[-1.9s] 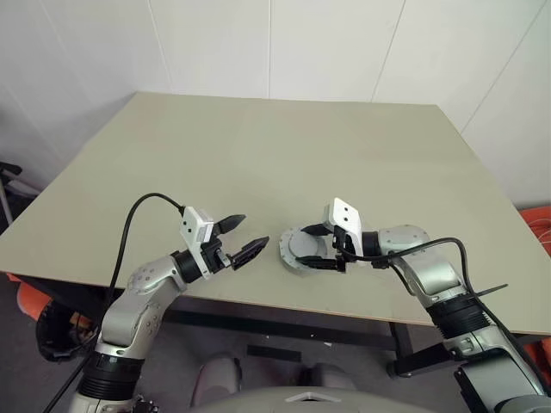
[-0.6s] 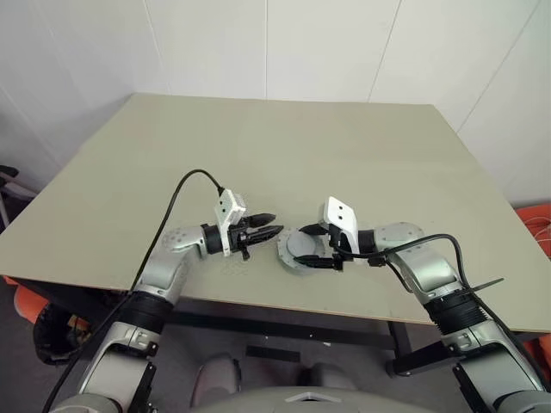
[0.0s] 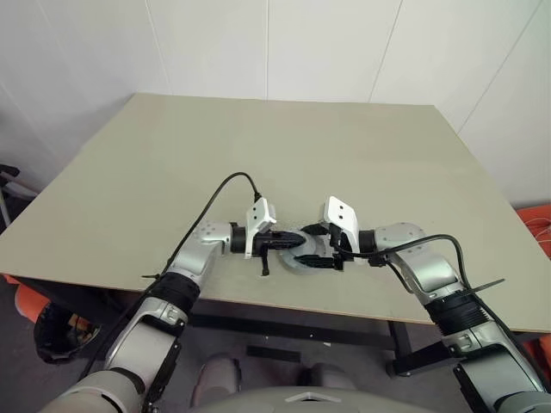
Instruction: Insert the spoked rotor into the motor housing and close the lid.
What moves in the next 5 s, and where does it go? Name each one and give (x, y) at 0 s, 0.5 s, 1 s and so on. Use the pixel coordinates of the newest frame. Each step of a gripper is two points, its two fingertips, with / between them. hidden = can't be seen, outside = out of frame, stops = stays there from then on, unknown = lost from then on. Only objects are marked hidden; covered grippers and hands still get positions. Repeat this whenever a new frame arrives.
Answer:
left gripper: (300, 244)/(306, 240) (304, 245)/(310, 244) (305, 246)/(311, 245) (306, 247)/(312, 246) (307, 248)/(313, 247) (308, 249)/(314, 248) (309, 250)/(315, 249) (308, 250)/(314, 249) (309, 249)/(315, 247) stops
right gripper: (300, 230)/(294, 258) (300, 230)/(294, 258) (301, 229)/(294, 261) (323, 236)/(312, 258) (345, 247)/(331, 256) (329, 243)/(329, 251) (319, 244)/(331, 250) (312, 251)/(328, 263) (313, 249)/(326, 260) (315, 247)/(324, 257) (316, 245)/(322, 254)

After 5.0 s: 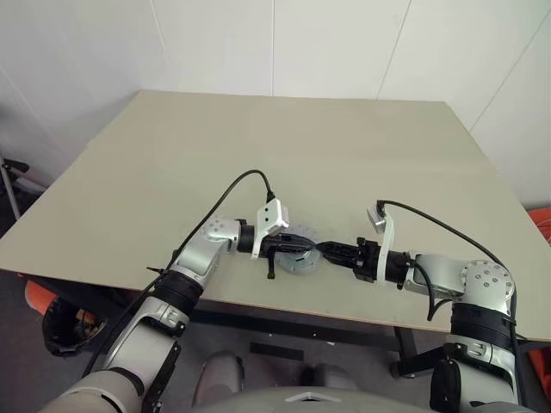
gray round motor housing: (298, 250) (298, 250) (297, 249) (296, 251) (293, 257) (299, 247) (293, 231) (284, 225) (273, 222) (265, 220) (259, 215)
gray housing lid: (295, 246) (295, 246) (295, 246) (293, 247) (291, 253) (297, 242) (290, 226) (281, 220) (270, 217) (262, 216) (257, 211)
left gripper: (310, 247)/(316, 244) (305, 245)/(311, 241) (294, 240)/(299, 237) (280, 241)/(285, 237) (265, 249)/(269, 245) (253, 253)/(257, 249) (247, 247)/(252, 239) (251, 245)/(255, 229) (259, 243)/(264, 218) (264, 235)/(269, 212) (258, 227)/(263, 207)
right gripper: (316, 245)/(322, 254) (315, 245)/(321, 254) (314, 245)/(321, 253) (312, 246)/(319, 254) (310, 252)/(317, 260) (316, 243)/(322, 252) (311, 228)/(317, 238) (302, 222)/(309, 232) (291, 219)/(298, 229) (283, 217)/(290, 227) (288, 219)/(297, 232)

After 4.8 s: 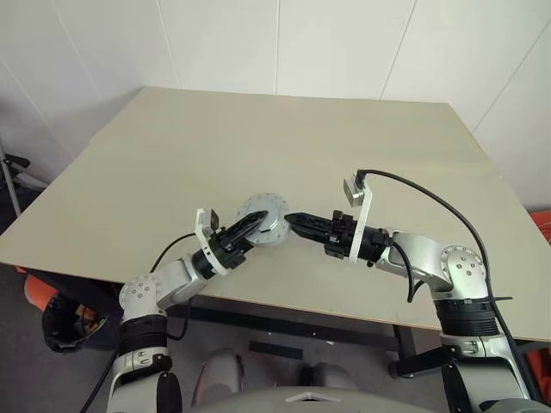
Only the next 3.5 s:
gray round motor housing: (264, 219) (251, 209) (228, 198) (197, 196) (186, 203) (183, 206) (183, 205) hidden
gray housing lid: (262, 215) (249, 204) (226, 194) (196, 191) (185, 198) (182, 202) (182, 201) hidden
left gripper: (263, 231)/(268, 212) (251, 220)/(256, 200) (229, 207)/(232, 187) (199, 201)/(200, 183) (189, 208)/(189, 184) (186, 216)/(187, 189) (206, 215)/(214, 188) (227, 206)/(242, 174)
right gripper: (284, 217)/(291, 228) (293, 223)/(305, 238) (298, 228)/(313, 244) (295, 229)/(311, 244) (294, 229)/(309, 244) (293, 229)/(309, 243) (293, 227)/(308, 241) (296, 224)/(307, 235)

